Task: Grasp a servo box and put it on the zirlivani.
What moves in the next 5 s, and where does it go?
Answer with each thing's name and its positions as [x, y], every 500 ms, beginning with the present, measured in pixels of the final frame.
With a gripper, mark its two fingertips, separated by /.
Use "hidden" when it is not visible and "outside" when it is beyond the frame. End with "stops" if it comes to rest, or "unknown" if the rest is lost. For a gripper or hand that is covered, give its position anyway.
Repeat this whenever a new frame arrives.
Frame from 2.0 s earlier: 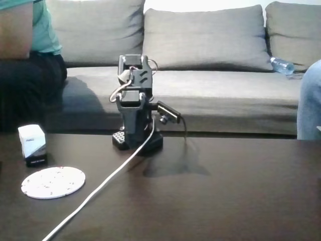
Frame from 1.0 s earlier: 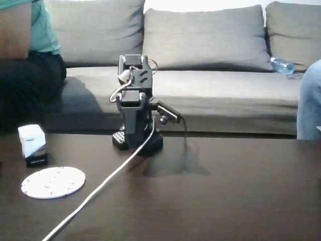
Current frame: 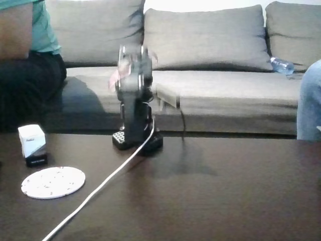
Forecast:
gripper: [131, 141]/[131, 141] [88, 76]/[87, 75] [30, 97]/[1, 94] [36, 114]/[3, 116] [44, 126]/[12, 130] [38, 130]/[6, 133] [38, 132]/[5, 136] [50, 129]/[19, 135] [53, 131]/[22, 137] [46, 132]/[15, 137] [47, 138]/[16, 143]

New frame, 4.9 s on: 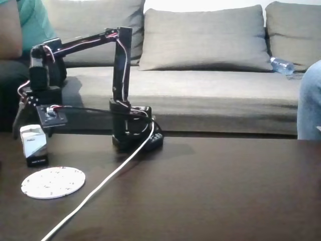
white and black servo box: [35, 146] [41, 140] [43, 124] [48, 131] [51, 159] [49, 166] stops
gripper: [47, 138]/[16, 143] [45, 138]/[28, 140] [45, 114]/[27, 116] [50, 121]/[35, 124] [54, 148]/[40, 153] [56, 151]/[39, 157] [56, 149]/[33, 157] [109, 114]/[105, 114] [140, 146]/[140, 146] [143, 149]/[143, 149] [143, 150]/[143, 150]

